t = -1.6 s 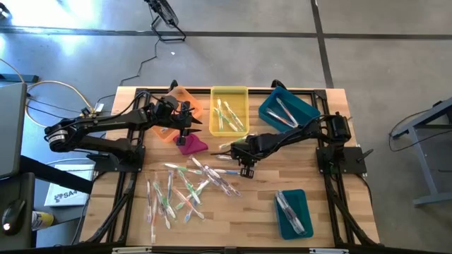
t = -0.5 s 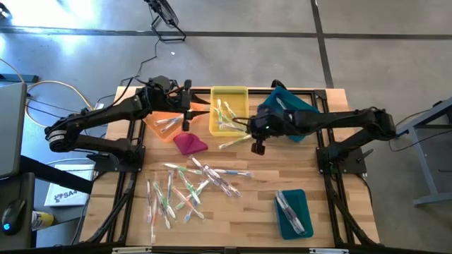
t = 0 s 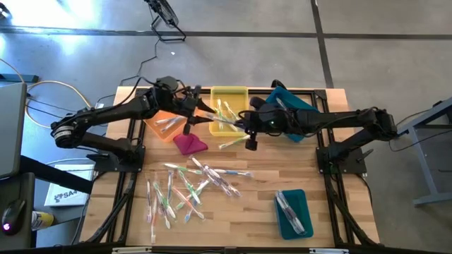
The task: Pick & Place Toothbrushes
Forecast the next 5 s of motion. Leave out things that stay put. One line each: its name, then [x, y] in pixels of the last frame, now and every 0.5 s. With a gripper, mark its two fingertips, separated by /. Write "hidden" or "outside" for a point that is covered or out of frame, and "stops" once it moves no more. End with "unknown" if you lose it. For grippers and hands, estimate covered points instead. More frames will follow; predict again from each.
wrapped pale blue toothbrush: [223, 119] [224, 120] [224, 121] [224, 122] [225, 123] [221, 121] [202, 109] [186, 103] [174, 106] [173, 107] [172, 109]
robot's left gripper: [216, 113]/[215, 120] [221, 118]/[219, 126] [225, 120]/[224, 127] [226, 121]/[225, 125] [226, 123]/[225, 124] [225, 123]/[225, 124] [212, 103]/[212, 104] [190, 94]/[190, 95] [180, 102]/[181, 102] [173, 104]/[173, 105] [174, 106]/[175, 107]
robot's right gripper: [234, 124]/[234, 124] [232, 121]/[232, 121] [232, 121]/[232, 121] [232, 122]/[233, 121] [233, 123]/[233, 123] [234, 125]/[237, 112] [250, 127]/[254, 115] [247, 127]/[250, 118] [244, 130]/[246, 123] stops

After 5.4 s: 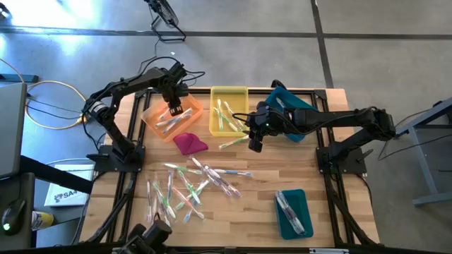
robot's left gripper: [176, 104]/[177, 106] [177, 102]/[178, 106] [190, 104]/[190, 105] [192, 113]/[192, 113] [185, 125]/[185, 125] [184, 129]/[184, 129] stops
robot's right gripper: [243, 131]/[245, 124] [243, 131]/[245, 124] [243, 131]/[245, 124] [243, 131]/[245, 124] [238, 128]/[239, 122] [236, 128]/[238, 123] [238, 129]/[238, 129] [238, 150]/[238, 150] [239, 161]/[239, 161] [241, 169]/[241, 169] [240, 167]/[240, 167]

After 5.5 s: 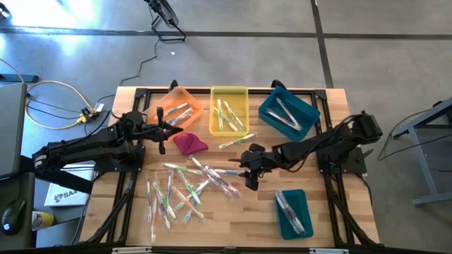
wrapped blue and white toothbrush: [232, 172] [232, 172] [232, 172] [232, 171] [232, 169] [232, 164] [233, 155] [231, 145] [224, 138] [219, 135] [219, 129]
robot's left gripper: [183, 130]/[183, 130] [183, 130]/[183, 130] [183, 130]/[183, 130] [183, 130]/[183, 130] [183, 130]/[183, 131] [183, 131]/[183, 131] [183, 130]/[183, 131] [182, 118]/[182, 118] [189, 127]/[189, 127] [198, 125]/[198, 125] [198, 120]/[198, 129]
robot's right gripper: [238, 174]/[240, 167] [239, 178]/[240, 169] [240, 177]/[242, 168] [242, 175]/[243, 169] [242, 171]/[243, 169] [243, 173]/[243, 173] [243, 164]/[243, 164] [243, 149]/[243, 149] [235, 142]/[235, 142] [230, 138]/[230, 138] [230, 133]/[230, 133]

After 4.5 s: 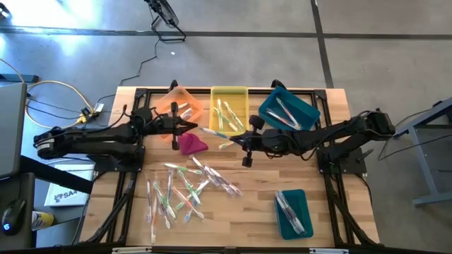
wrapped blue and white toothbrush: [219, 135] [219, 129] [218, 129] [218, 130] [218, 131] [218, 133] [218, 133] [218, 132] [216, 124] [208, 107] [188, 101]
robot's left gripper: [198, 125]/[198, 125] [198, 120]/[198, 129] [205, 123]/[205, 133] [217, 126]/[215, 136] [218, 130]/[217, 141] [218, 134]/[217, 137] [218, 135]/[218, 136] [218, 134]/[218, 134] [218, 123]/[218, 124] [209, 105]/[210, 105] [189, 95]/[189, 96]
robot's right gripper: [230, 138]/[230, 138] [230, 133]/[230, 133] [229, 134]/[229, 133] [229, 134]/[230, 133] [230, 134]/[230, 134] [230, 134]/[230, 134] [230, 134]/[230, 134] [230, 134]/[230, 133] [231, 138]/[233, 128] [239, 143]/[241, 137] [246, 144]/[246, 143]

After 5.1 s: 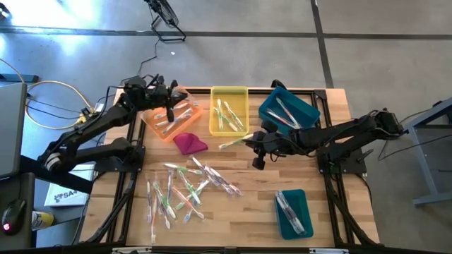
wrapped blue and white toothbrush: [184, 100] [179, 103] [176, 108] [177, 115] stops
robot's left gripper: [187, 95]/[187, 96] [182, 97]/[182, 97] [179, 102]/[179, 102] [174, 100]/[178, 106] [174, 98]/[179, 105] [176, 103]/[181, 110] [178, 105]/[181, 110] [180, 103]/[183, 108] [181, 101]/[183, 106] [186, 108]/[186, 109] [184, 109]/[184, 109]
robot's right gripper: [246, 144]/[246, 144] [246, 144]/[246, 144] [246, 143]/[246, 143] [246, 143]/[246, 143] [246, 143]/[246, 143] [246, 139]/[246, 139] [245, 135]/[245, 135] [245, 134]/[245, 134] [242, 133]/[243, 133] stops

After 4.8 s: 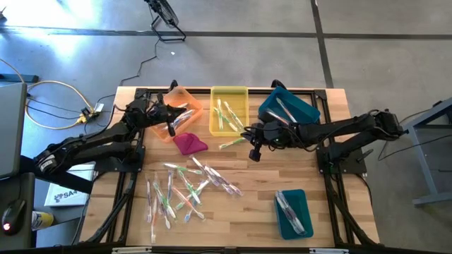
robot's left gripper: [186, 109]/[187, 109] [180, 112]/[180, 112] [178, 115]/[178, 115] [178, 116]/[178, 116] [182, 122]/[182, 122] [185, 131]/[185, 131] [186, 132]/[186, 132] [187, 138]/[187, 138] [189, 146]/[189, 146] stops

